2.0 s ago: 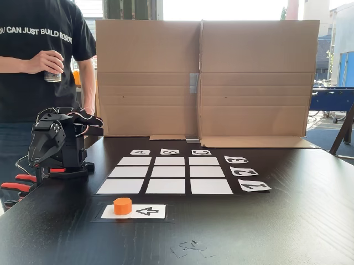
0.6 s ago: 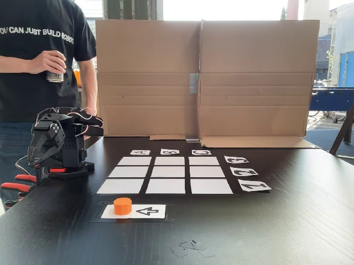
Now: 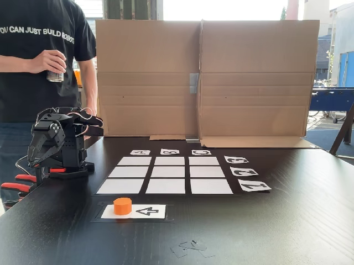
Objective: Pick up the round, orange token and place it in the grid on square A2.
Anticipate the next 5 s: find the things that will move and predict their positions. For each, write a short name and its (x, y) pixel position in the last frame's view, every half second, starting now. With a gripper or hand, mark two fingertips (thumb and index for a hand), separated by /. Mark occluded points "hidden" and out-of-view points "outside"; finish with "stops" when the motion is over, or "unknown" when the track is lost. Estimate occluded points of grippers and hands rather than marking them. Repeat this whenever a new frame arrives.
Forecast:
silver drink can: (55, 68) (54, 68) (54, 68) (53, 67) (52, 66) (48, 66) (41, 66) (35, 66) (44, 67) (54, 68) (56, 68)
human hand on the left: (59, 55)/(66, 59) (58, 55)/(65, 59) (57, 55)/(64, 59) (57, 54)/(64, 58) (56, 53)/(64, 57) (52, 52)/(60, 56) (45, 52)/(53, 56) (38, 52)/(46, 56) (47, 53)/(55, 58) (56, 55)/(63, 59) (58, 55)/(65, 59)
human hand on the right: (84, 131)/(86, 138) (84, 131)/(85, 139) (81, 131)/(85, 138) (79, 130)/(82, 137) (76, 129)/(79, 137) (72, 129)/(75, 137) (68, 130)/(71, 138) (64, 132)/(66, 140) (69, 129)/(71, 138) (73, 126)/(75, 137) (73, 126)/(74, 138)
gripper: (29, 165)/(29, 165) (34, 162)/(34, 161) (41, 151)/(40, 150) (47, 148)/(48, 145) (45, 152)/(53, 149) (50, 160)/(62, 158) (70, 167)/(87, 165) (86, 180)/(109, 180) (96, 188)/(120, 190) (105, 194)/(130, 197) (106, 203)/(131, 208)

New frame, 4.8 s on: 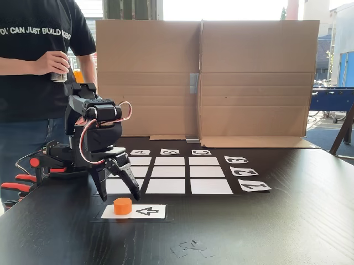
round orange token: (122, 206) (122, 206) (121, 206) (112, 201) (97, 178) (105, 148) (122, 140) (130, 144) (129, 155) (128, 163) (127, 167)
silver drink can: (59, 68) (50, 67) (43, 65) (44, 64) (47, 64) (45, 64) (45, 63) (47, 63) stops
human hand on the left: (61, 56)/(69, 60) (52, 54)/(60, 58) (46, 52)/(53, 56) (47, 50)/(54, 54) (49, 51)/(56, 55) (47, 50)/(54, 54) (47, 50)/(54, 54) (49, 51)/(56, 54) stops
human hand on the right: (76, 124)/(77, 136) (69, 130)/(68, 139) (64, 134)/(61, 142) (64, 133)/(62, 140) (66, 133)/(64, 140) (64, 133)/(62, 140) (65, 131)/(61, 138) stops
gripper: (106, 200)/(130, 205) (108, 206)/(132, 211) (111, 209)/(124, 211) (106, 209)/(115, 210) (89, 183)/(98, 182) (95, 153)/(106, 151) (118, 146)/(127, 144) (127, 150)/(134, 148) (124, 160)/(130, 158) (124, 170)/(130, 167) (124, 173)/(130, 171)

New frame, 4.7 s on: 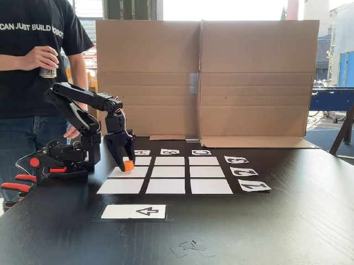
silver drink can: (49, 63) (47, 63) (46, 63) (46, 62) (47, 62) (48, 63) (47, 62) (44, 62) (41, 62) stops
human hand on the left: (51, 51)/(58, 55) (49, 51)/(57, 55) (49, 50)/(56, 54) (48, 49)/(55, 53) (49, 49)/(57, 54) (51, 49)/(59, 54) (51, 49)/(58, 53) (46, 48)/(53, 52) (43, 48)/(50, 53) stops
human hand on the right: (67, 130)/(64, 137) (67, 131)/(63, 138) (66, 132)/(61, 139) (66, 133)/(60, 141) (67, 134)/(62, 142) (72, 132)/(70, 140) (77, 129)/(79, 137) (76, 130)/(77, 138) (73, 132)/(74, 140) stops
gripper: (124, 171)/(130, 169) (124, 175)/(130, 172) (122, 175)/(134, 170) (141, 153)/(156, 146) (130, 106)/(148, 94) (70, 84)/(82, 61) (38, 112)/(38, 111) (36, 154)/(36, 154) (35, 159)/(34, 159) stops

